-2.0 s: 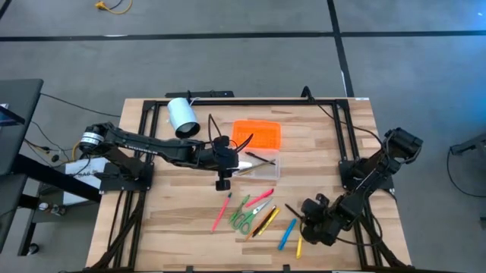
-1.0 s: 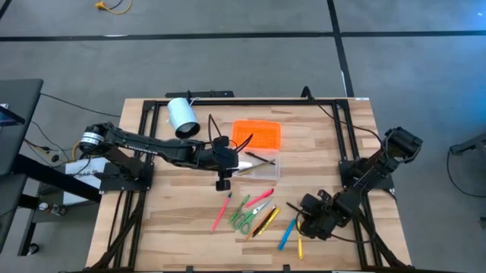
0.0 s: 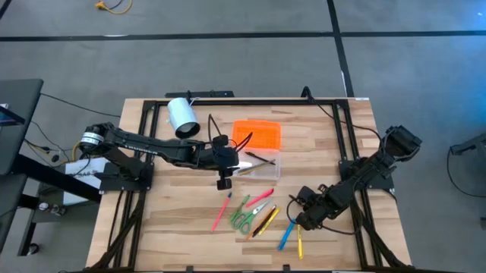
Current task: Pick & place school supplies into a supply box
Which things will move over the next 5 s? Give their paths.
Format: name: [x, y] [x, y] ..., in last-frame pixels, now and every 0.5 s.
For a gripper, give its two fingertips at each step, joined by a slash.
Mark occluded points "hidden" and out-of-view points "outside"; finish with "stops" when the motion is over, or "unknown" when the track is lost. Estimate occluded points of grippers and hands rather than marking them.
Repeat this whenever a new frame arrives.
black pen: [303, 206] [303, 205] [301, 204] [296, 199] [291, 193] [278, 180] [265, 163] [261, 160] stops
robot's left gripper: [239, 161]/[239, 167] [239, 161]/[239, 168] [239, 161]/[240, 167] [239, 160]/[239, 167] [239, 160]/[239, 167] [222, 156]/[223, 163] [205, 153]/[207, 159] [200, 166]/[203, 172] [200, 165]/[203, 171] [201, 163]/[204, 169] [215, 178]/[218, 183]
robot's right gripper: [306, 206]/[306, 206] [305, 205]/[305, 205] [303, 206]/[303, 206] [298, 202]/[298, 202] [293, 196]/[293, 196] [281, 181]/[281, 181] [267, 168]/[267, 168] [260, 162]/[260, 162] [261, 162]/[261, 161] [256, 162]/[258, 154] [264, 159]/[264, 152]

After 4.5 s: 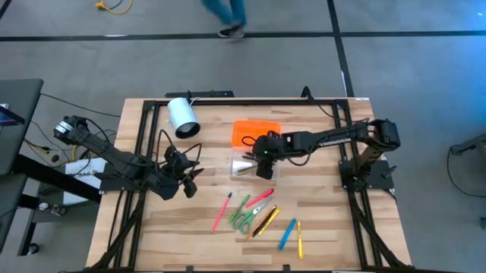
pink mechanical pencil: [221, 212] [221, 212] [221, 212] [221, 212] [221, 212] [219, 209] [218, 207] [218, 206] [226, 194] [234, 182] [242, 173]
robot's left gripper: [201, 163]/[204, 169] [215, 178]/[218, 183] [227, 199]/[229, 203] [226, 207]/[228, 210] [223, 208]/[225, 212] [215, 205]/[217, 209] [214, 205]/[214, 205] [216, 202]/[216, 203] [217, 197]/[217, 197] [228, 189]/[228, 189] [246, 167]/[246, 167]
robot's right gripper: [256, 162]/[258, 154] [264, 159]/[264, 152] [280, 164]/[281, 157] [289, 165]/[289, 159] stops

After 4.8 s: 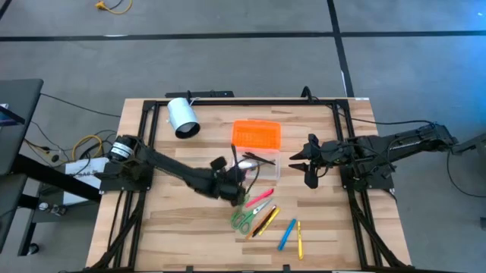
pink mechanical pencil: [239, 174] [245, 170] [251, 166] [255, 162] [251, 162] [250, 162] hidden [250, 162] stops
robot's left gripper: [238, 176]/[238, 176] [253, 158]/[253, 158] [256, 158]/[256, 158] [257, 160]/[257, 161] [254, 159]/[256, 165] [263, 153]/[265, 160] [253, 162]/[253, 170] [243, 163]/[242, 170] [228, 161]/[228, 169] [217, 163]/[218, 170] [221, 163]/[221, 170]
robot's right gripper: [289, 166]/[290, 160] [289, 167]/[290, 161] [290, 169]/[291, 163] [291, 175]/[292, 169] [291, 174]/[292, 168] [289, 167]/[290, 162] [289, 176]/[290, 170] [292, 197]/[293, 192] [292, 219]/[294, 214] [300, 234]/[304, 231] [297, 240]/[302, 238]

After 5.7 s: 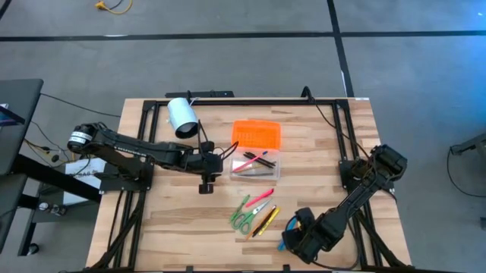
yellow marker: [300, 240] [300, 240] hidden hidden hidden hidden [292, 204] [287, 202] [288, 204] hidden hidden
robot's right gripper: [298, 237]/[303, 236] [298, 234]/[304, 233] [298, 241]/[304, 239] [303, 237]/[304, 237] [304, 230]/[304, 230] [308, 211]/[308, 211] [296, 183]/[296, 183] [289, 193]/[292, 191] [289, 206]/[296, 200] [293, 213]/[299, 208] [295, 211]/[296, 210]

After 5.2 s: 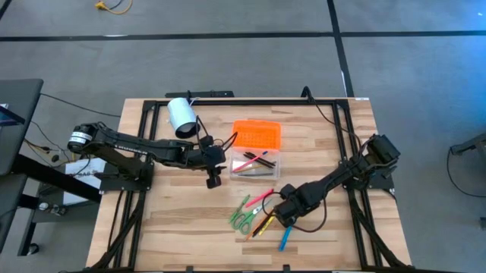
robot's right gripper: [295, 210]/[296, 209] [293, 204]/[293, 204] [297, 200]/[297, 200] [294, 195]/[294, 195] [285, 207]/[289, 203] [287, 206]/[291, 203] stops

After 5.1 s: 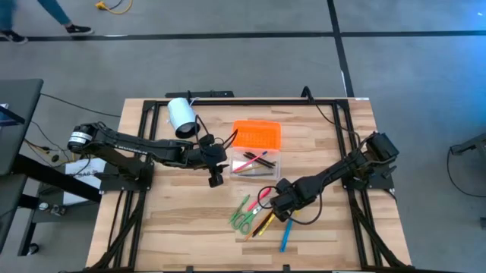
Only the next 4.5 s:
yellow marker: [285, 203] [283, 201] hidden hidden hidden [254, 172] stops
robot's left gripper: [227, 157]/[229, 164] [227, 157]/[229, 164] [227, 157]/[229, 164] [228, 157]/[230, 164] [229, 156]/[231, 164] [228, 156]/[230, 163] [229, 155]/[231, 162] [230, 168]/[232, 175] [240, 188]/[241, 194] [240, 203]/[242, 209]
robot's right gripper: [289, 203]/[290, 202] [293, 200]/[294, 199] [297, 196]/[298, 195] [292, 187]/[293, 186] [265, 165]/[265, 164] [259, 158]/[260, 156] [258, 159]/[260, 155] [269, 159]/[271, 154] [288, 169]/[289, 165] [298, 180]/[298, 176]

